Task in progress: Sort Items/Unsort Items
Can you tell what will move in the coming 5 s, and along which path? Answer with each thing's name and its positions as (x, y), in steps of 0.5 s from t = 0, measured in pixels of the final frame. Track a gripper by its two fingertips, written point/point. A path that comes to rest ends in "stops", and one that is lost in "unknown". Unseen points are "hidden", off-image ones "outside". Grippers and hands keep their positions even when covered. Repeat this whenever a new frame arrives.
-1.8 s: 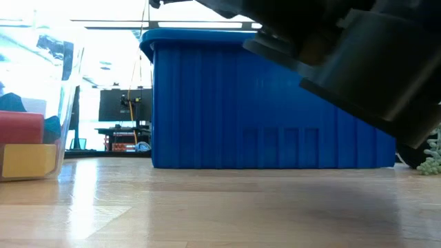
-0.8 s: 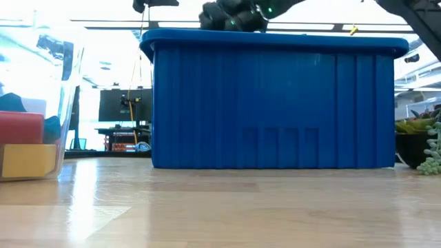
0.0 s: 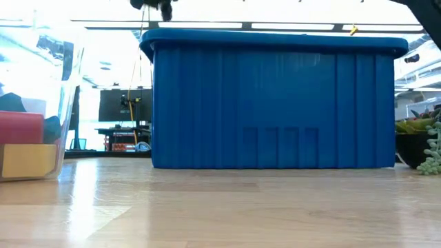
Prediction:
small blue block: hidden (72, 11) (115, 118) (132, 151) (134, 154) (134, 154) (134, 154) (134, 154) (134, 154) (132, 144) (127, 106)
left gripper: (176, 1)/(172, 0) (176, 3)/(172, 1) (176, 3)/(172, 1) outside (158, 27)/(166, 18) (144, 59)/(154, 55) (134, 103)/(152, 101) (133, 137)/(157, 133) (137, 156)/(141, 153) (135, 150)/(133, 146) (135, 111)/(128, 107)
right gripper: outside (62, 12)/(74, 6) (80, 21)/(96, 31) (157, 27)/(158, 22) (213, 31)/(209, 24) (235, 40)/(232, 33) (246, 54)/(240, 46) (251, 61)/(243, 52) stops

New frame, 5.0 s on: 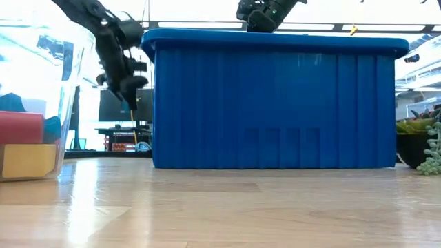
small blue block: (127, 106) (136, 59) (98, 19) hidden hidden hidden hidden hidden hidden hidden hidden
left gripper: (135, 111)/(128, 107) (143, 63)/(135, 60) (106, 26)/(89, 22) (44, 9)/(29, 6) (54, 14)/(33, 6) (88, 22)/(66, 9) (130, 23)/(137, 12) (135, 21)/(142, 12) (141, 20)/(147, 12) stops
right gripper: (250, 61)/(243, 52) (250, 61)/(243, 52) (250, 61)/(243, 52) (250, 61)/(243, 52) (250, 61)/(242, 52) (250, 64)/(242, 56) (253, 82)/(246, 74) (265, 107)/(258, 99) (278, 131)/(269, 124) (278, 141)/(270, 134) (269, 139)/(262, 133)

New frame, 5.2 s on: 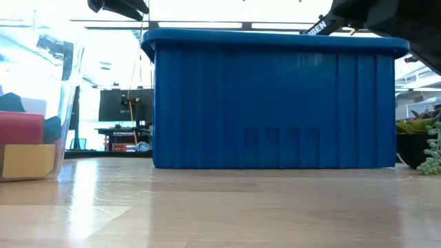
right gripper: (265, 138)/(258, 132) (279, 145)/(272, 139) (276, 142)/(270, 137) (273, 130)/(266, 125) (278, 141)/(272, 136) (274, 145)/(271, 140) (244, 112)/(243, 109) (196, 59)/(199, 55) outside (80, 2)/(90, 4) outside

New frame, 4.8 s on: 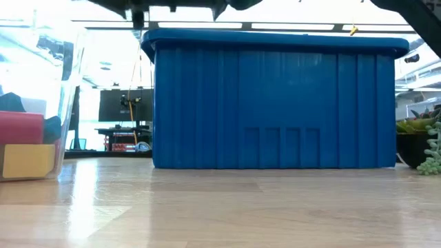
right gripper: outside outside (216, 28)/(219, 21) (233, 67)/(232, 60) (265, 124)/(259, 117) (283, 143)/(275, 136) (294, 147)/(286, 141) (296, 148)/(289, 142) (292, 147)/(285, 141) (276, 139)/(269, 134) (278, 142)/(271, 137)

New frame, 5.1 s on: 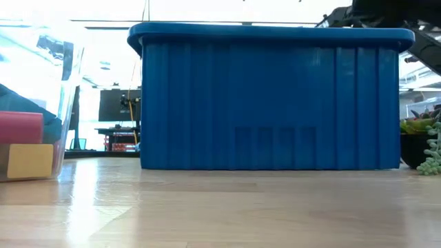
small teal block: hidden hidden hidden hidden hidden hidden hidden (63, 5) (61, 42) (57, 105) (56, 117)
right gripper: (279, 143)/(272, 138) (288, 146)/(282, 141) (293, 148)/(289, 144) (290, 145)/(287, 141) (272, 126)/(270, 122) (227, 79)/(228, 75) outside outside outside (189, 45)/(193, 38) (223, 78)/(220, 71)

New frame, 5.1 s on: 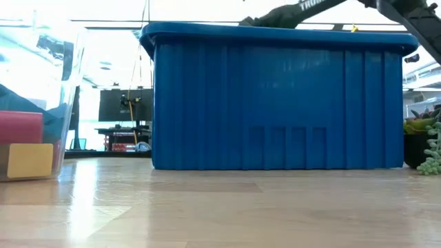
right gripper: (231, 86)/(227, 79) (269, 121)/(262, 114) (277, 136)/(270, 129) (281, 143)/(274, 136) (279, 143)/(272, 137) (273, 142)/(266, 135) (267, 140)/(260, 134) (263, 138)/(256, 133) (262, 138)/(255, 132) (272, 142)/(266, 137) (277, 145)/(272, 141)

